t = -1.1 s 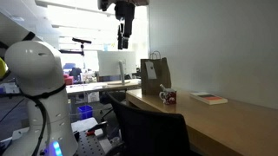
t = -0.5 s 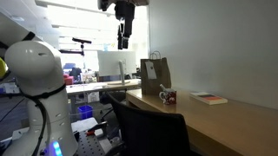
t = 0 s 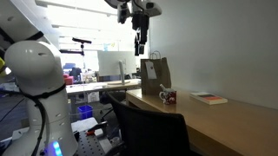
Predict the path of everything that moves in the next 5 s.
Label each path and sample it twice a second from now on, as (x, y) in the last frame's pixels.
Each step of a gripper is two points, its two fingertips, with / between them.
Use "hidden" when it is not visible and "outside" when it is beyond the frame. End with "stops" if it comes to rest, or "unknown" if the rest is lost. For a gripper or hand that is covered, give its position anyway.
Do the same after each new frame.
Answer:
white marker with black cap: (167, 93) (167, 93) (167, 93) (167, 93) (167, 93) (167, 93) (167, 93) (167, 93) (167, 92) (168, 88) (175, 87)
gripper: (142, 55)/(137, 56) (159, 62)/(153, 63) (167, 71)/(161, 70) (167, 80)/(162, 77) (169, 87)/(164, 83) (171, 90)/(167, 87) (171, 92)/(166, 89) (170, 94)/(166, 92) (168, 94)/(167, 93) (168, 91)/(166, 90) (175, 79)/(173, 79)

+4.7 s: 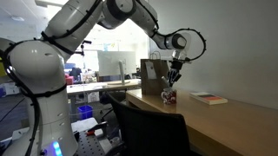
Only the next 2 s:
white marker with black cap: (169, 85) (181, 88) (194, 90) (194, 96) (194, 108)
gripper: (171, 86)/(169, 86) (183, 76)/(180, 75) (199, 89)/(196, 88) (197, 97)/(195, 96) (201, 96)/(194, 94)

